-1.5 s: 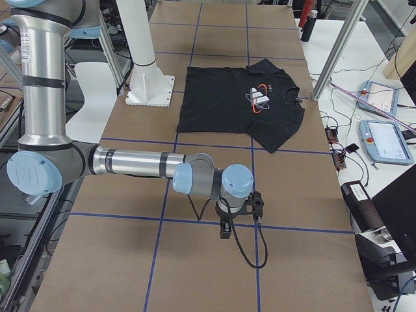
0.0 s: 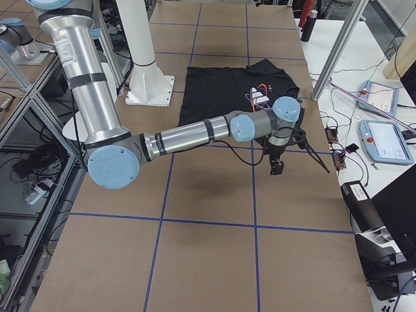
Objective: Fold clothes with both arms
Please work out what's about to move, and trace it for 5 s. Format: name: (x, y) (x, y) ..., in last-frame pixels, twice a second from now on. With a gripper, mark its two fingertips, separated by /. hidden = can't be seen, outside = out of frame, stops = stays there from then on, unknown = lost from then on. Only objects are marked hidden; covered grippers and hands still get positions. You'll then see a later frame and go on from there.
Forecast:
robot's left gripper: (260, 1)/(256, 6) (270, 16)/(266, 22) (272, 28)/(270, 33) (275, 31)/(273, 36) stops
robot's right gripper: (264, 157)/(271, 175) (277, 147)/(286, 164) (279, 138)/(286, 153) (274, 137)/(281, 150) (272, 142)/(278, 154) (272, 146)/(276, 156) (273, 148)/(275, 154) (274, 148)/(274, 149) (274, 130)/(274, 130) (274, 105)/(274, 105) (277, 101)/(277, 101)

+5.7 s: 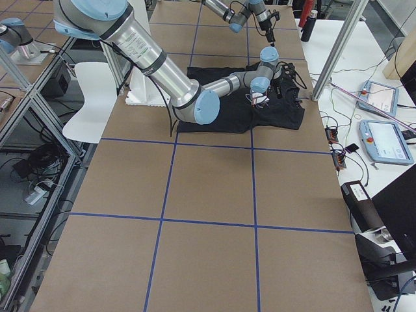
robot's left gripper: (274, 42)/(273, 47) (269, 53)/(269, 58) (268, 57)/(267, 62) (267, 58)/(267, 62) (267, 58)/(267, 62) (267, 59)/(267, 62) (267, 59)/(267, 61) (267, 60)/(267, 60) (269, 58)/(269, 58) (271, 64)/(271, 65) (278, 76)/(278, 76)

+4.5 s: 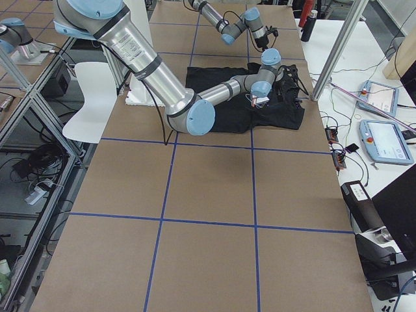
robot's left gripper: (270, 63)/(270, 63) (278, 76)/(278, 76) (278, 77)/(279, 78) (266, 66)/(269, 69) (244, 53)/(245, 54) (228, 43)/(229, 42) (225, 41)/(225, 39) stops
robot's right gripper: (279, 87)/(281, 100) (279, 89)/(281, 103) (279, 90)/(281, 104) (275, 90)/(276, 105) (256, 97)/(254, 113) (224, 109)/(220, 124) (194, 116)/(191, 130) (183, 119)/(180, 133) (181, 121)/(178, 133) (180, 122)/(178, 133) (179, 124)/(178, 131)

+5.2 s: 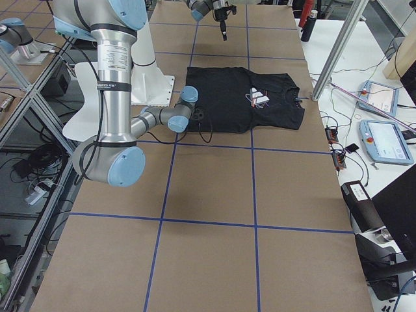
robot's left gripper: (225, 41)/(225, 39) (224, 42)/(224, 40) (206, 52)/(207, 51) (193, 62)/(195, 62) (192, 65)/(193, 66) (190, 66)/(192, 67) stops
robot's right gripper: (179, 127)/(179, 128) (180, 123)/(180, 124) (181, 115)/(180, 116) (182, 111)/(181, 112) (183, 109)/(183, 110) stops

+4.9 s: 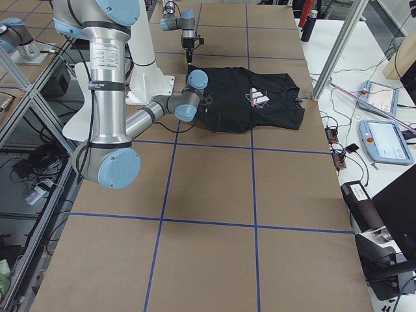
black printed T-shirt: (242, 100) (234, 100) (225, 100) (222, 100) (226, 99) (230, 99) (233, 99) (237, 98) (240, 98) stops
robot's left gripper: (189, 69)/(189, 69) (189, 64)/(189, 64) (184, 53)/(184, 53) (177, 51)/(177, 51) (177, 48)/(177, 48) (193, 45)/(193, 45) (225, 47)/(225, 47) (243, 53)/(243, 53) (247, 57)/(247, 57) (252, 62)/(252, 62) (256, 62)/(256, 62)
robot's right gripper: (185, 107)/(185, 108) (185, 105)/(184, 106) (170, 109)/(170, 110) (160, 115)/(160, 116) (171, 115)/(170, 116) (196, 113)/(196, 113) (226, 112)/(226, 113) (250, 117)/(249, 118) (259, 124)/(258, 125) (261, 121)/(261, 122) (262, 123)/(262, 124)

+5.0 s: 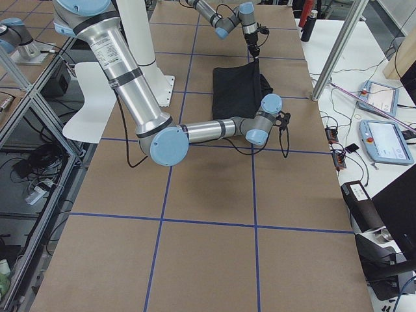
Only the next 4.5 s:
robot's left gripper: (256, 62)/(256, 62) (258, 61)/(258, 61) (261, 60)/(261, 61) (263, 62)/(263, 62) (263, 63)/(264, 63) (264, 63)/(265, 63) (264, 62)/(266, 63) (261, 58)/(267, 59) (259, 54)/(265, 54) (258, 52)/(263, 53)
robot's right gripper: (263, 123)/(262, 124) (268, 122)/(267, 123) (270, 122)/(270, 122) (271, 124)/(270, 125) (271, 125)/(270, 126) (272, 121)/(272, 122) (273, 118)/(271, 124) (270, 110)/(264, 124) (246, 112)/(240, 127) (225, 112)/(219, 126)

